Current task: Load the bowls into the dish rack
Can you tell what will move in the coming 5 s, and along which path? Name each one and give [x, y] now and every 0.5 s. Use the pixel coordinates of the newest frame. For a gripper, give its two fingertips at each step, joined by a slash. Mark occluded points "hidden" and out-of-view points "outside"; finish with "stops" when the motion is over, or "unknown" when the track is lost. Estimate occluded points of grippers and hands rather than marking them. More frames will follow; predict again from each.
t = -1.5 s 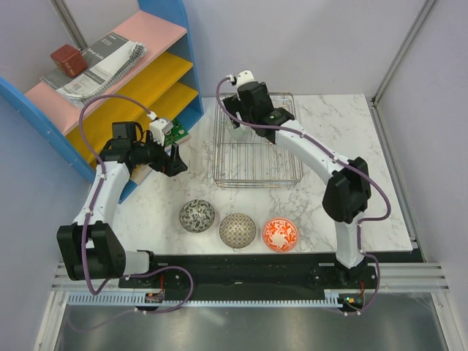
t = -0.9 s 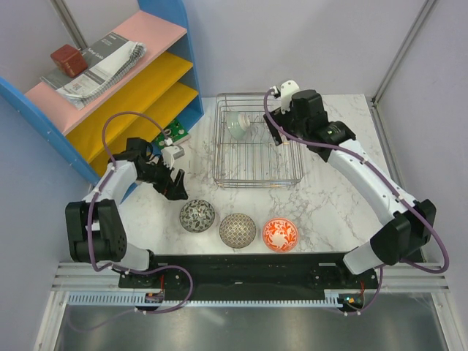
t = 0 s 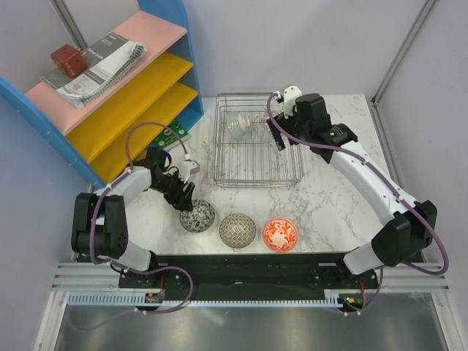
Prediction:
pink bowl with black floral interior: [197, 216] [197, 205] [197, 193] [211, 175] [219, 159] [224, 160] stops
robot's left gripper: [185, 201]/[192, 209] [191, 209]/[191, 209] [192, 192]/[192, 192] [211, 162]/[211, 162] [217, 148]/[217, 148] [223, 149]/[223, 149] [225, 147]/[225, 147] [224, 147]/[224, 147] [224, 147]/[225, 148] [224, 142]/[229, 153] [220, 137]/[230, 155]
robot's right gripper: [276, 138]/[300, 125] [276, 137]/[300, 125] [266, 139]/[288, 126] [238, 147]/[249, 140] [235, 151]/[242, 148] [232, 152]/[239, 152] [231, 154]/[235, 157] stops

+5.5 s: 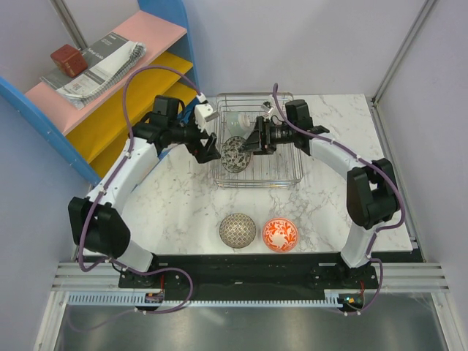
pink bowl with black floral interior: [235, 154] [254, 147] [271, 145] [276, 148] [276, 150] hidden hidden hidden [275, 157] stops
robot's left gripper: [209, 137]/[220, 156] [189, 147]/[202, 163] [181, 153]/[195, 168] [178, 156]/[194, 171] [177, 160]/[192, 174] [173, 159]/[190, 173] [172, 160]/[189, 174] [173, 161]/[188, 175] [172, 161]/[188, 175] [174, 164]/[189, 179] [184, 174]/[195, 192]
robot's right gripper: [239, 150]/[247, 153] [253, 143]/[267, 143] [271, 143]/[287, 141] [269, 147]/[287, 140] [273, 149]/[289, 139] [272, 152]/[285, 141] [273, 153]/[283, 141] [269, 155]/[282, 140] [266, 160]/[279, 142] [260, 161]/[274, 143] [259, 158]/[273, 139]

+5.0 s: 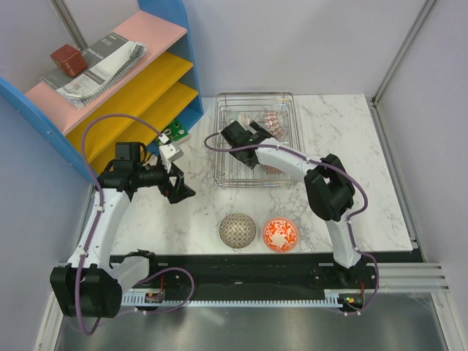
brown lattice-patterned bowl: [238, 230] [238, 230] [238, 230] [236, 231] [232, 233] [228, 227] [225, 212] [218, 177] [220, 157] [221, 155] [222, 153]
robot's left gripper: [184, 174]/[195, 192] [205, 193]/[211, 213] [215, 203]/[220, 223] [223, 210]/[227, 230] [227, 219]/[229, 228] [229, 224]/[229, 224] [224, 196]/[224, 196] [217, 162]/[217, 162] [220, 144]/[220, 144] [221, 141]/[221, 141] [221, 139]/[221, 139]
robot's right gripper: [259, 158]/[273, 139] [269, 153]/[283, 135] [276, 149]/[291, 132] [272, 140]/[292, 123] [276, 125]/[299, 109] [283, 115]/[309, 101] [287, 98]/[315, 90] [253, 127]/[272, 122] [241, 138]/[252, 139] [233, 145]/[243, 146] [227, 155]/[237, 156]

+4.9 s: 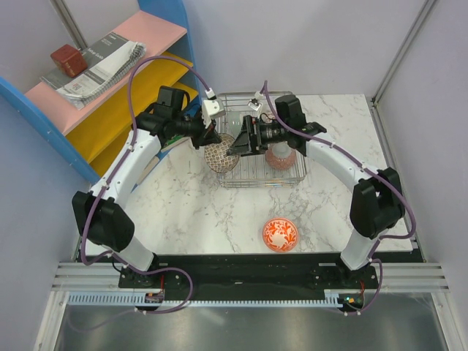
brown lattice-patterned bowl: [222, 153] [222, 151] [222, 153] [222, 153] [222, 154] [222, 155] [223, 155] [225, 156] [230, 155] [248, 146] [257, 142]
robot's left gripper: [221, 140]/[221, 140] [221, 139]/[221, 139] [221, 140]/[221, 140] [222, 141]/[222, 141] [221, 140]/[221, 140] [221, 141]/[221, 141] [222, 143]/[222, 143] [221, 136]/[226, 151] [207, 128]/[216, 146] [187, 148]/[200, 163] [178, 158]/[193, 172]
robot's right gripper: [228, 153]/[238, 155] [226, 154]/[234, 155] [224, 153]/[232, 155] [225, 150]/[231, 153] [228, 147]/[231, 152] [229, 150]/[232, 154] [229, 152]/[232, 155] [228, 154]/[234, 157] [230, 154]/[239, 155] [239, 135]/[255, 131] [244, 148]/[260, 136]

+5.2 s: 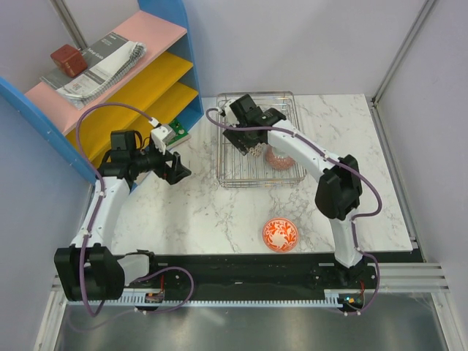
brown lattice-patterned bowl: [256, 143] [252, 146] hidden hidden hidden hidden [242, 155] [242, 155] [239, 155] [236, 155] [234, 155]
robot's right gripper: [243, 149]/[258, 135] [241, 156]/[250, 138] [235, 157]/[242, 139] [233, 155]/[240, 137] [235, 156]/[241, 138] [235, 159]/[244, 137] [235, 166]/[244, 144] [237, 161]/[248, 140] [255, 142]/[271, 124] [250, 150]/[264, 132] [256, 154]/[270, 136]

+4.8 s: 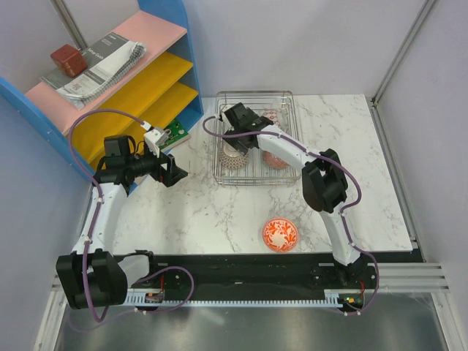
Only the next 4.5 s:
orange and white floral bowl: [280, 235] [280, 235] [280, 235] [280, 235] [280, 235] [280, 235] [279, 234] [274, 235] [252, 193] [238, 168]
robot's left gripper: [171, 159]/[187, 173] [172, 160]/[187, 173] [198, 168]/[208, 188] [241, 189]/[244, 212] [262, 201]/[265, 223] [270, 208]/[274, 229] [271, 220]/[273, 232] [274, 226]/[274, 226] [256, 186]/[256, 186] [235, 157]/[235, 157]
robot's right gripper: [247, 146]/[262, 129] [268, 151]/[284, 134] [268, 147]/[286, 130] [319, 113]/[348, 105] [328, 127]/[358, 121] [330, 126]/[360, 120] [330, 129]/[360, 122] [330, 129]/[359, 123] [323, 121]/[352, 117] [281, 127]/[298, 126]

